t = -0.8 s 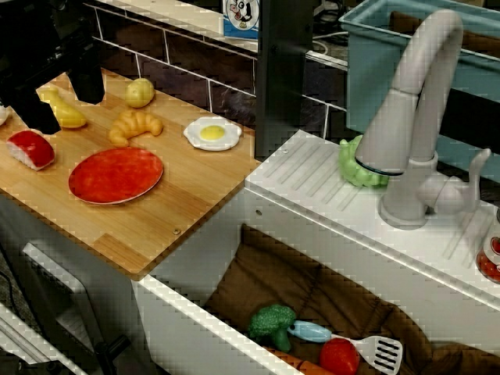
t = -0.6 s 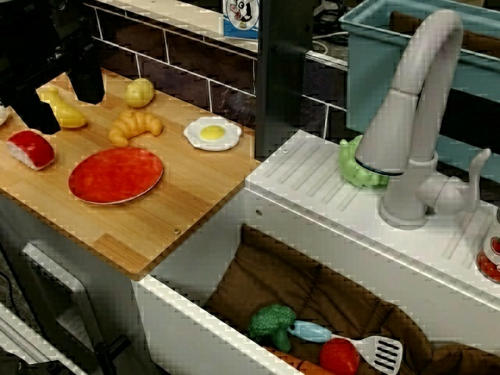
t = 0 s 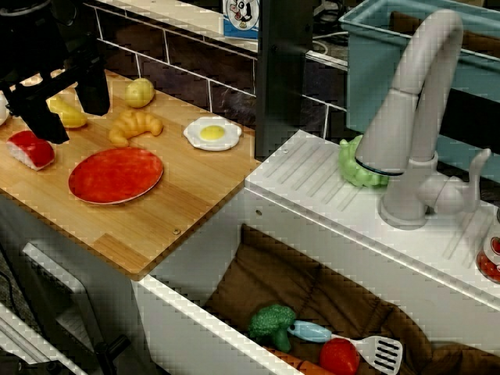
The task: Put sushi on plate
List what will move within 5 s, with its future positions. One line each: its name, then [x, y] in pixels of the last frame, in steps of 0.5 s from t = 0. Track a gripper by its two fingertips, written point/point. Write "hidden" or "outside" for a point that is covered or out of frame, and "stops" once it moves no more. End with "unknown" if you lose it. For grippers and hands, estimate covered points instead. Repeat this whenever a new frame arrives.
black robot gripper: [60, 141]/[99, 112] [65, 135]/[102, 108] [66, 130]/[101, 104] [55, 123]/[88, 98] [35, 123]/[70, 98] [17, 132]/[54, 107] [15, 140]/[51, 116] [16, 147]/[52, 122] [17, 155]/[52, 129] [11, 163]/[47, 137] [8, 177]/[41, 148]

